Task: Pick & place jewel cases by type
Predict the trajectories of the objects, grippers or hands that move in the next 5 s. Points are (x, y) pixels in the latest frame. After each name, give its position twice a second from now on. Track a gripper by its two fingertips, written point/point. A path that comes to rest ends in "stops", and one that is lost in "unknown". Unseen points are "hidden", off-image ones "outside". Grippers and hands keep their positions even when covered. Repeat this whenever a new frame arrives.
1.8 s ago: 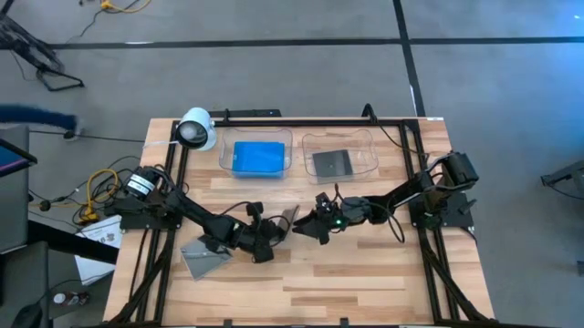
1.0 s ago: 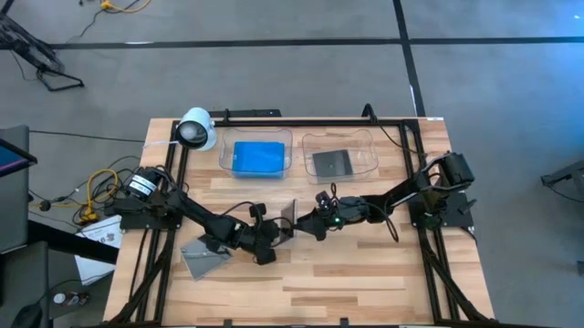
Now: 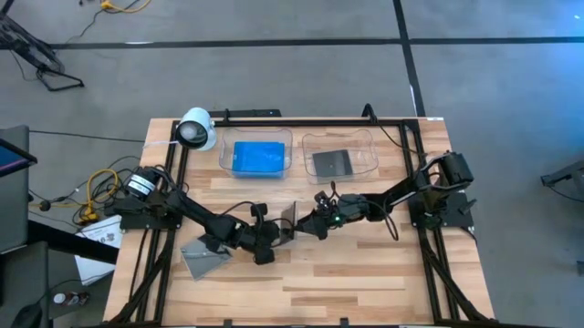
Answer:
gray jewel case: (287, 224) (287, 224) (290, 224) (291, 226) (294, 231) (296, 232) (298, 231) (300, 229) (302, 224) (306, 214) (330, 171)
robot's right gripper: (293, 228)/(295, 224) (293, 227)/(295, 223) (294, 227)/(296, 223) (296, 231)/(297, 228) (300, 237)/(302, 234) (305, 237)/(307, 235) (307, 238)/(308, 235) (308, 237)/(309, 234) (312, 225)/(313, 224) (317, 212)/(317, 211) (341, 171)/(342, 170)

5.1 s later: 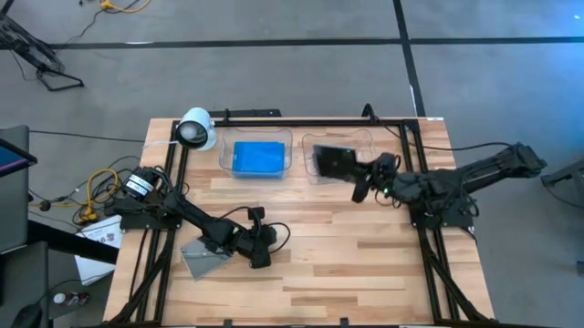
gray jewel case: (335, 162) (345, 149) (348, 145) (340, 148) (330, 154) (326, 156) stops
robot's right gripper: (346, 164)/(347, 163) (354, 147)/(356, 147) (356, 142)/(357, 141) (347, 146)/(348, 145) (335, 151)/(337, 151) (331, 153)/(333, 153) (331, 154)/(333, 154) (332, 154)/(333, 154) stops

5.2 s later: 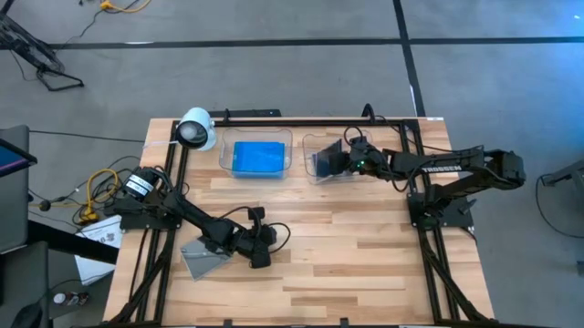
gray jewel case: (206, 255) (206, 255) (206, 255) (206, 255) (206, 255) (206, 255) (206, 255) (206, 255) (206, 255) (208, 252) (219, 246)
robot's left gripper: (273, 233)/(273, 233) (273, 233)/(273, 233) (273, 233)/(273, 233) (273, 233)/(273, 233) (273, 233)/(273, 233) (273, 233)/(273, 233) (254, 234)/(254, 234) (201, 266)/(201, 266) (184, 280)/(184, 280) (185, 264)/(185, 264) (196, 249)/(196, 249)
robot's right gripper: (330, 157)/(338, 155) (333, 156)/(341, 154) (337, 155)/(345, 153) (340, 156)/(348, 153) (342, 153)/(350, 150) (328, 158)/(335, 152) (313, 201)/(318, 192) (295, 223)/(298, 213) (295, 226)/(297, 216) stops

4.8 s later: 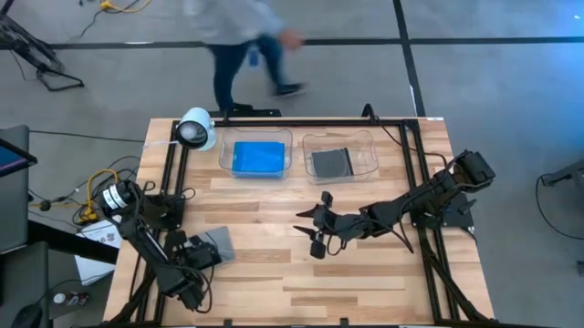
gray jewel case: (212, 248) (229, 243) (245, 245) (263, 247) (282, 248) (302, 249) (306, 249) (307, 249) (310, 251) stops
robot's left gripper: (190, 254)/(190, 254) (209, 244)/(209, 244) (222, 241)/(222, 241) (237, 250)/(237, 250) (264, 253)/(264, 253) (276, 256)/(276, 256) (281, 271)/(281, 271) (289, 264)/(289, 264) (292, 262)/(292, 262) (290, 268)/(290, 268) (288, 269)/(288, 269)
robot's right gripper: (294, 226)/(297, 216) (298, 229)/(300, 220) (307, 240)/(310, 231) (318, 251)/(320, 242) (318, 250)/(322, 242) (326, 246)/(332, 238) stops

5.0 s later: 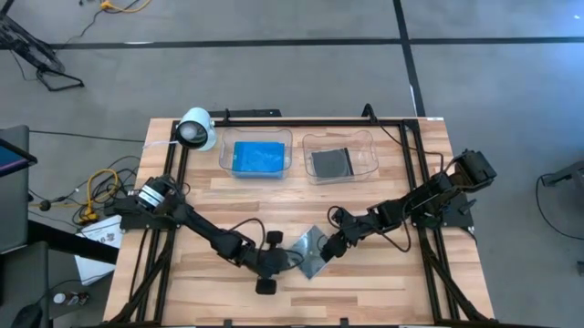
robot's left gripper: (288, 269)/(288, 269) (286, 262)/(286, 262) (286, 263)/(286, 263) (293, 270)/(293, 270) (292, 267)/(292, 267) (292, 267)/(292, 267) (291, 266)/(291, 266) (289, 265)/(289, 265) (289, 263)/(289, 263) (289, 258)/(289, 258) (289, 257)/(289, 257)
robot's right gripper: (326, 248)/(333, 241) (328, 248)/(334, 241) (334, 258)/(341, 251) (339, 265)/(345, 258) (338, 263)/(343, 256) (335, 255)/(339, 250) (329, 253)/(332, 248) (328, 253)/(331, 248) (328, 255)/(329, 249) (323, 259)/(323, 252) (321, 257)/(321, 248)

